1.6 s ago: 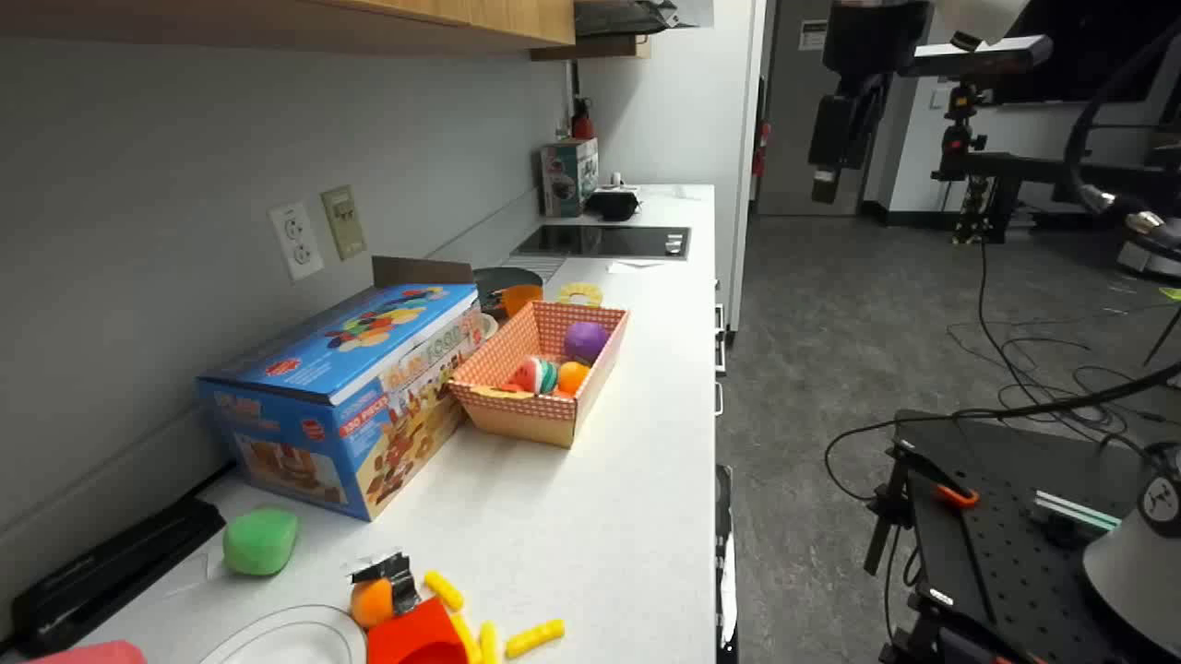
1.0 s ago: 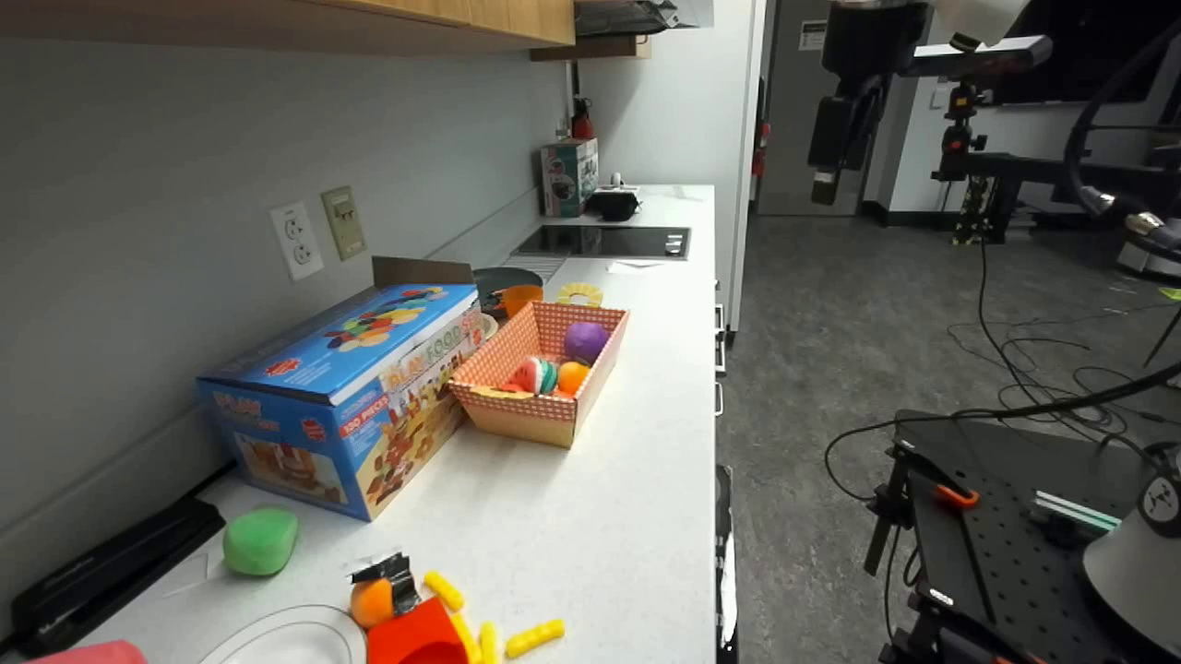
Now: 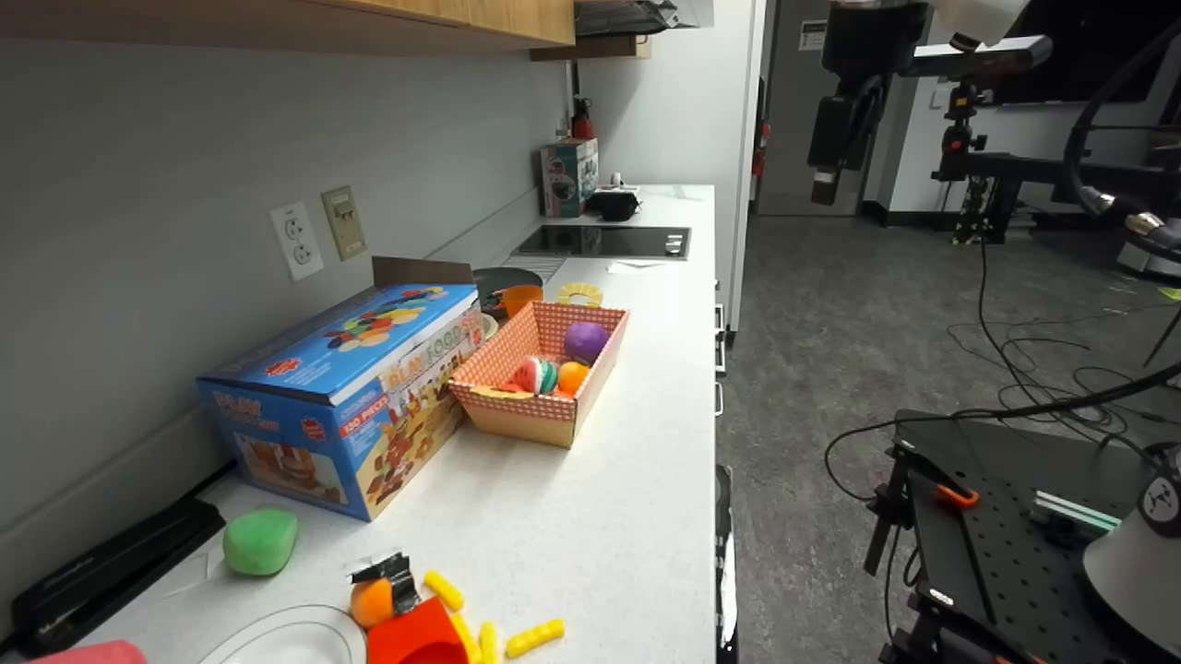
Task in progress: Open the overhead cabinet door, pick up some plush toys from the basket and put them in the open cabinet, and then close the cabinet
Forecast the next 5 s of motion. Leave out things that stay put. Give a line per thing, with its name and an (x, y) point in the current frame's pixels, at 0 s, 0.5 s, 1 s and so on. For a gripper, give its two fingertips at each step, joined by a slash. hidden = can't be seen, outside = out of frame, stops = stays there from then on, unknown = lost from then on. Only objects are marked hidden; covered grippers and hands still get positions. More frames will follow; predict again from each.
gripper: (850, 166)/(823, 199) (850, 166)/(823, 199) (850, 166)/(823, 199) (850, 166)/(823, 199) (834, 168)/(806, 193) outside outside outside outside outside outside

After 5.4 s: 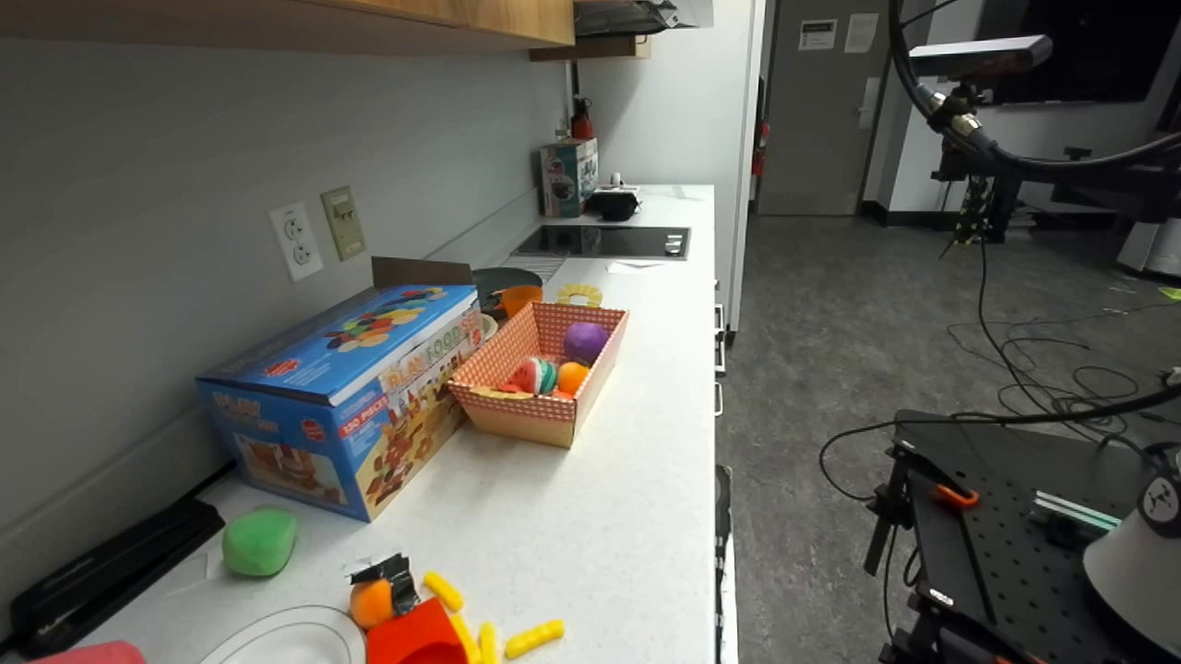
wooden cabinet door: (528, 17) (528, 17) (528, 17) (530, 17) (543, 17) (575, 17) (583, 17) (585, 17) (602, 17) (628, 16) (644, 15)

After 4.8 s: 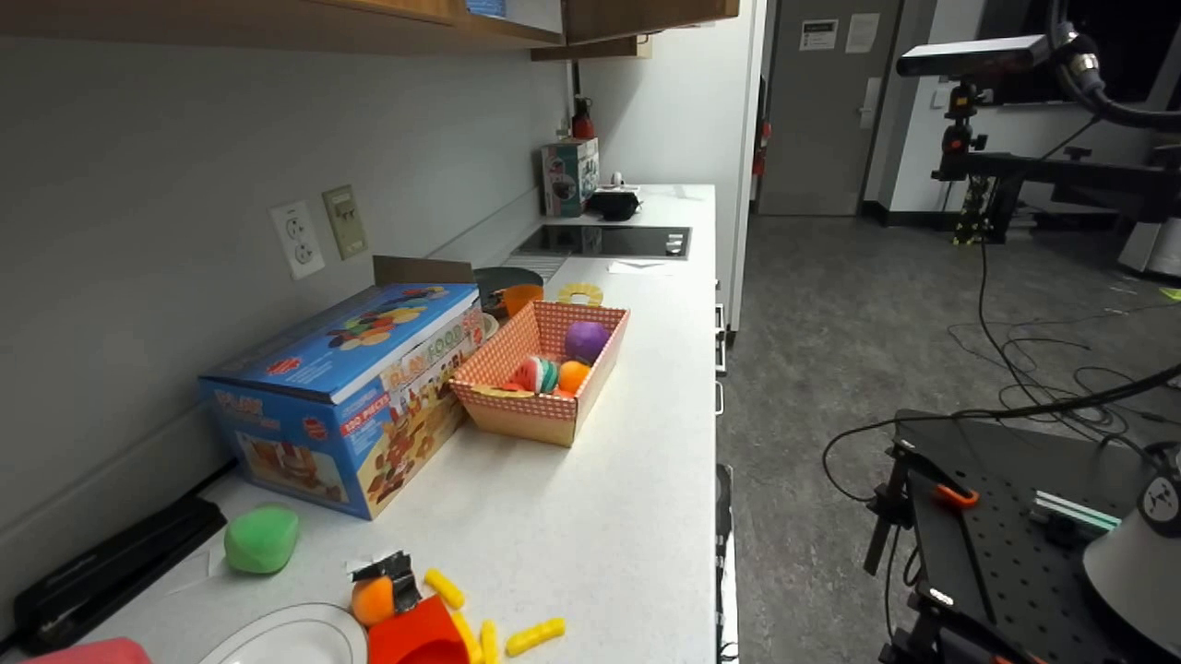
wooden cabinet door: (644, 15) (644, 15) (653, 15) (666, 15) (679, 15) (689, 16) stops

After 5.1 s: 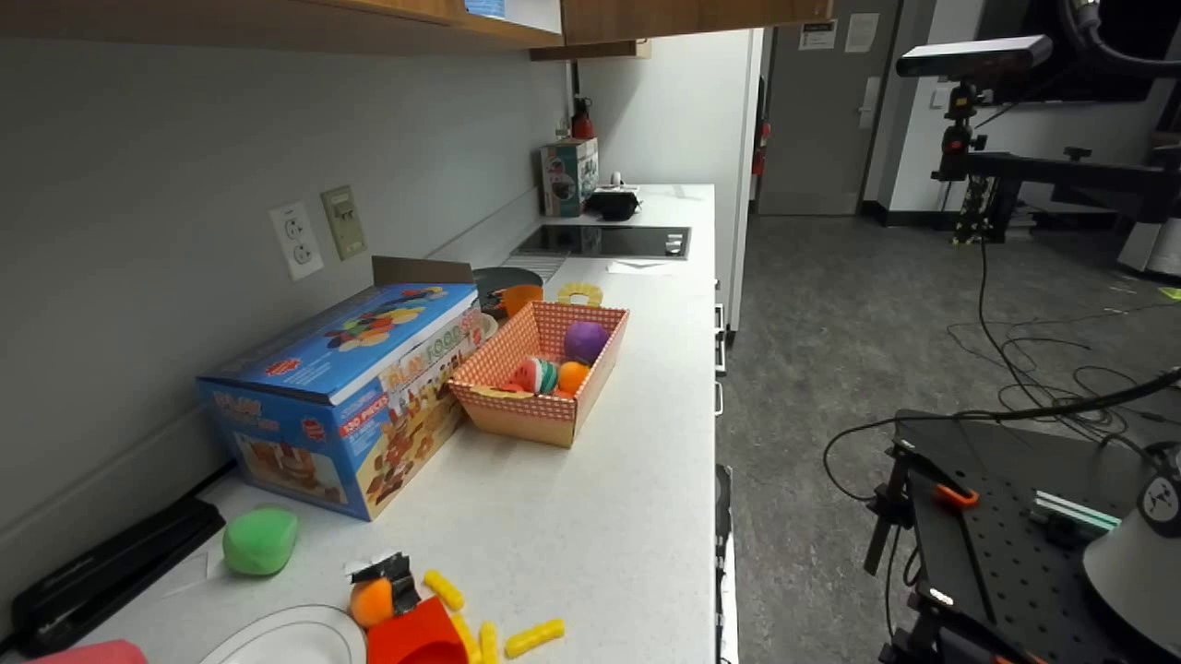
gripper: outside outside outside outside outside outside outside (720, 31)/(677, 29) (712, 39)/(669, 39) (668, 106)/(628, 102) (619, 230)/(587, 229)

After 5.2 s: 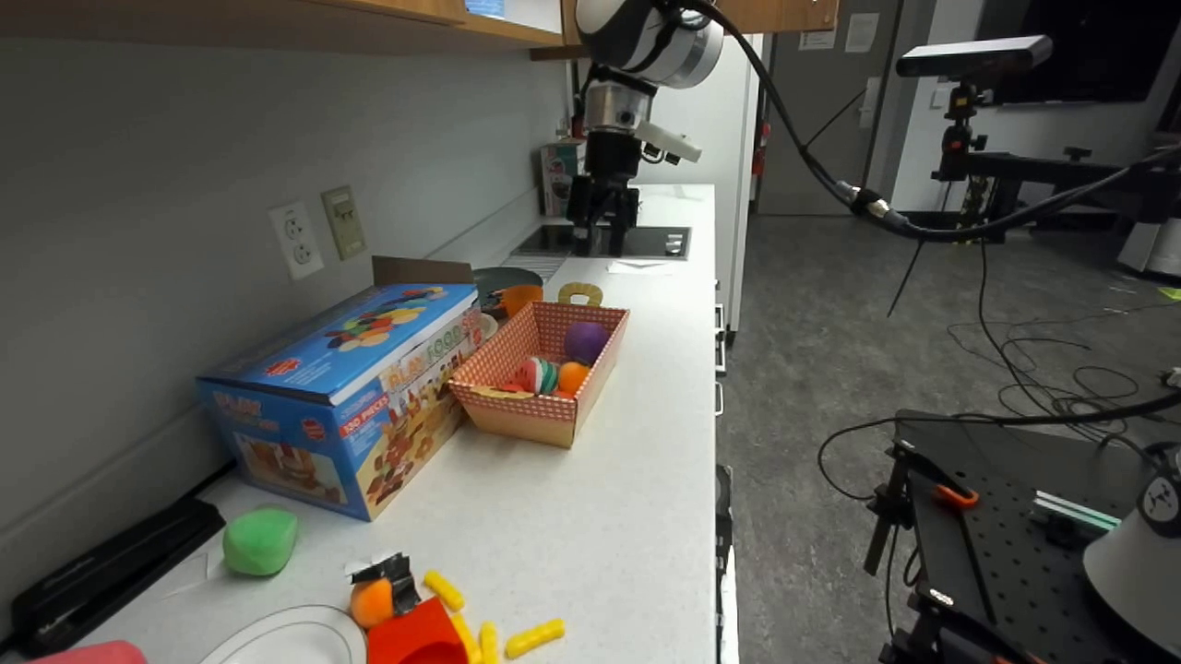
purple plush ball: (587, 343) (587, 343) (587, 343) (588, 343) (590, 342) (590, 345) (591, 347) (592, 348) (592, 349) (588, 347) (591, 295)
red checkered basket: (543, 374) (543, 374) (543, 374) (548, 374) (566, 373) (578, 374) stops
watermelon slice plush: (533, 378) (533, 378) (533, 378) (540, 378) (559, 377) (571, 380) stops
orange plush fruit: (572, 380) (572, 380) (572, 380) (578, 378) (595, 374) (606, 374) stops
gripper: (616, 254)/(586, 256) (615, 262)/(585, 265) (614, 308)/(585, 315) (608, 320)/(579, 327) (598, 319)/(569, 326) (591, 323)/(562, 331) (596, 318)/(568, 333) (612, 315)/(587, 337) (606, 325)/(581, 348) (599, 347)/(579, 368) (587, 333)/(579, 341)

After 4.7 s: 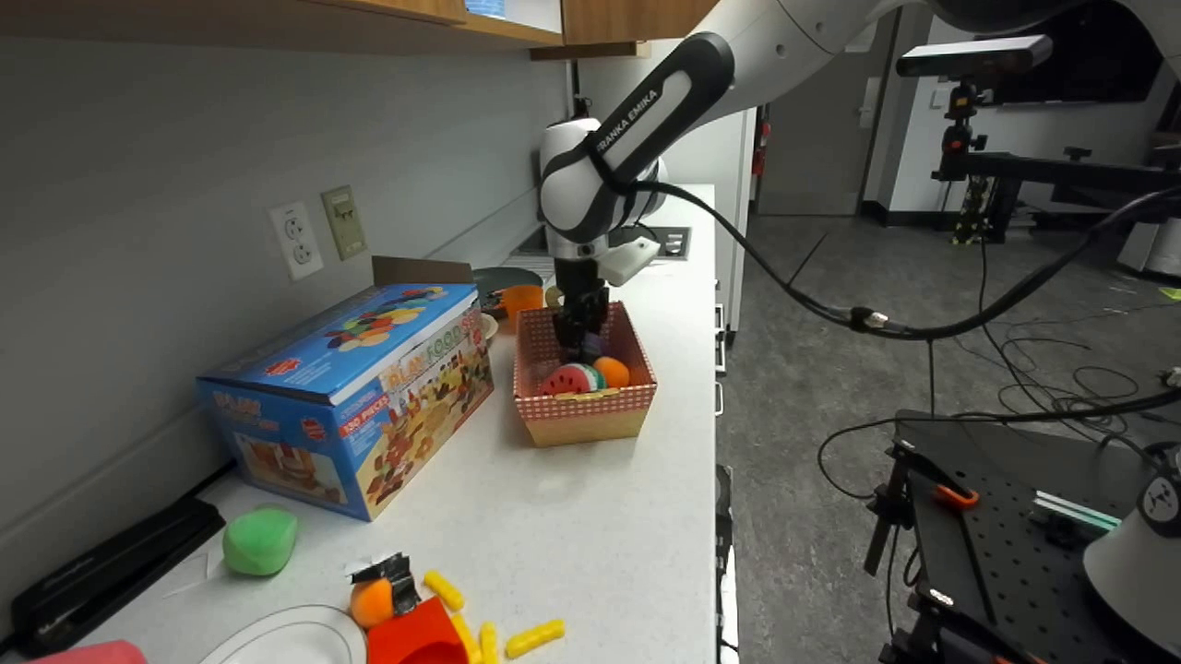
purple plush ball: (585, 345) (596, 251) (607, 157) (614, 105) (611, 68) (603, 11) hidden hidden hidden hidden hidden
gripper: (594, 348)/(580, 363) (600, 303)/(594, 308) (616, 183)/(609, 186) (622, 102)/(615, 103) (621, 100)/(613, 101) outside outside outside outside outside outside

